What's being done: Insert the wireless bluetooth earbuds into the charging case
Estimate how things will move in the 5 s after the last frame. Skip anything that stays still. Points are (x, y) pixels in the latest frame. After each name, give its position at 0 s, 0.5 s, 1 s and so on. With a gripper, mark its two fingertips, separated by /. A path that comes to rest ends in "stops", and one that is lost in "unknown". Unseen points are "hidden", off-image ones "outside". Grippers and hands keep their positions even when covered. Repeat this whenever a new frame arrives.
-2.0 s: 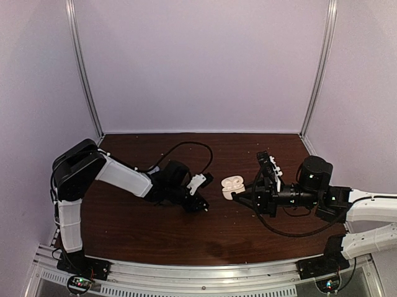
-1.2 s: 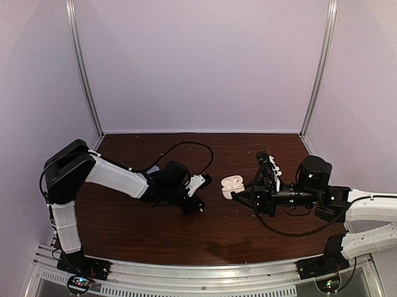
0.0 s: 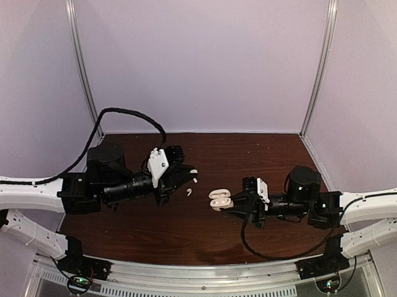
white charging case: (221, 200) (213, 193) (211, 194) (210, 195) (211, 195) (212, 194) (213, 195) (217, 191) (225, 186) (231, 189) (234, 189)
white earbud: (194, 175) (192, 179) hidden hidden hidden hidden hidden (215, 191) (220, 188) (226, 191) (229, 191)
robot's left gripper: (193, 168)/(195, 173) (191, 172)/(193, 177) (199, 184)/(201, 189) (200, 186)/(202, 191) (203, 188)/(205, 193) (206, 190)/(207, 195) (206, 189)/(208, 198) (199, 187)/(202, 202) (177, 158)/(185, 167) (185, 179)/(191, 184) (186, 191)/(191, 195)
robot's right gripper: (222, 210)/(223, 203) (214, 203)/(216, 196) (210, 205)/(211, 199) (210, 207)/(211, 200) (212, 204)/(212, 198) (213, 203)/(213, 198) (213, 203)/(213, 197) (218, 200)/(218, 194) (225, 195)/(226, 189) (232, 199)/(233, 193) (234, 199)/(235, 193)

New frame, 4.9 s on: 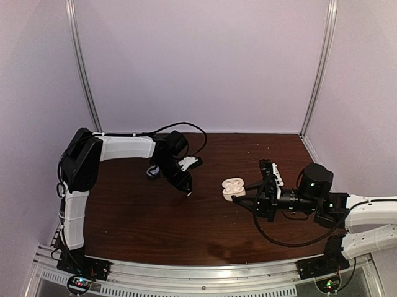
white earbud: (189, 192) (189, 192) (189, 195) (180, 209) (179, 209) (179, 209) (179, 209) (179, 209) (179, 209) (179, 208) (184, 191)
robot's left gripper: (186, 188)/(191, 192) (188, 190)/(193, 193) (190, 193)/(192, 195) (179, 203)/(180, 204) (174, 194)/(179, 199) (167, 196)/(172, 204) (169, 203)/(174, 212) (175, 206)/(179, 215) (178, 206)/(181, 213) (179, 207)/(180, 210) (187, 189)/(189, 194)

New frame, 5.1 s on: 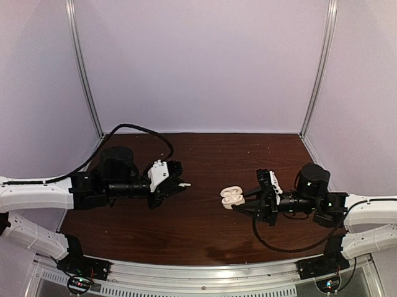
white charging case: (233, 197) (218, 212) (205, 223) (202, 224) (200, 226) (199, 228) (199, 230) (202, 231) (205, 225) (217, 210) (222, 202)
white earbud: (228, 200) hidden hidden hidden hidden hidden hidden hidden hidden (212, 213) (218, 205)
white earbud: (184, 185) hidden hidden hidden hidden hidden hidden hidden hidden (220, 210) (225, 202)
robot's left gripper: (184, 183)/(185, 189) (189, 197)/(189, 204) (192, 215)/(190, 221) (198, 218)/(196, 225) (201, 219)/(198, 225) (202, 223)/(199, 229) (204, 225)/(200, 232) (207, 219)/(201, 232) (213, 222)/(206, 236) (207, 205)/(203, 222) (213, 196)/(213, 207)
robot's right gripper: (233, 208)/(233, 202) (215, 225)/(214, 218) (208, 233)/(205, 227) (206, 235)/(204, 230) (205, 238)/(203, 233) (205, 240)/(202, 235) (205, 240)/(202, 236) (207, 240)/(204, 235) (206, 235)/(203, 229) (218, 220)/(217, 213) (222, 212)/(221, 204)

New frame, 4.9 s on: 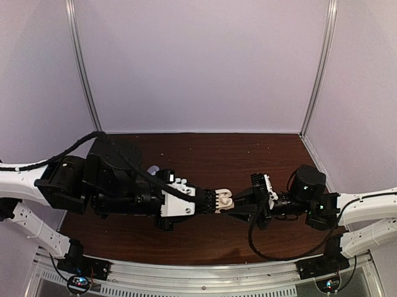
white charging case: (222, 201) (219, 205) hidden hidden hidden (217, 203) (215, 202) (215, 203) (211, 194) (211, 196) (210, 198)
white earbud: (219, 204) (214, 208) hidden hidden hidden (212, 207) (211, 206) hidden hidden hidden hidden
robot's left gripper: (210, 194)/(210, 205) (216, 193)/(216, 202) (217, 202)/(216, 209) (219, 206)/(218, 212) (210, 195)/(209, 214) (196, 171)/(201, 211) (211, 195)/(210, 223) (217, 195)/(216, 223) (210, 185)/(211, 209) (209, 185)/(210, 204) (208, 192)/(208, 211)
robot's right gripper: (222, 212)/(221, 204) (220, 216)/(220, 207) (219, 217)/(219, 208) (219, 218)/(218, 210) (219, 216)/(218, 208) (219, 215)/(218, 207) (216, 212)/(216, 204) (215, 210)/(215, 203) (212, 201)/(212, 196) (210, 200)/(210, 197) (221, 195)/(219, 181)

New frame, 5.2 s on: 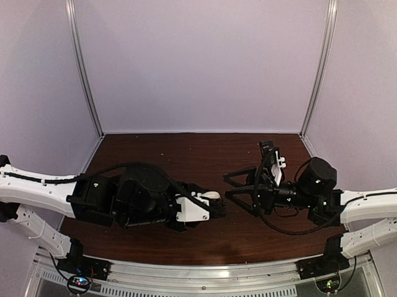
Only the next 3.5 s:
white charging case: (210, 199) (197, 181) (178, 166) (178, 174) (179, 177) stops
robot's left gripper: (207, 191)/(208, 209) (190, 163)/(196, 178) (173, 168)/(182, 173) (171, 180)/(180, 182) (174, 176)/(184, 178) (171, 166)/(189, 171) (129, 133)/(147, 131) (123, 165)/(141, 164)
robot's right gripper: (226, 192)/(224, 177) (253, 171)/(260, 156) (259, 168)/(273, 158) (246, 178)/(263, 169) (227, 184)/(245, 176) (226, 180)/(244, 176) (249, 157)/(267, 161) (262, 168)/(278, 172)

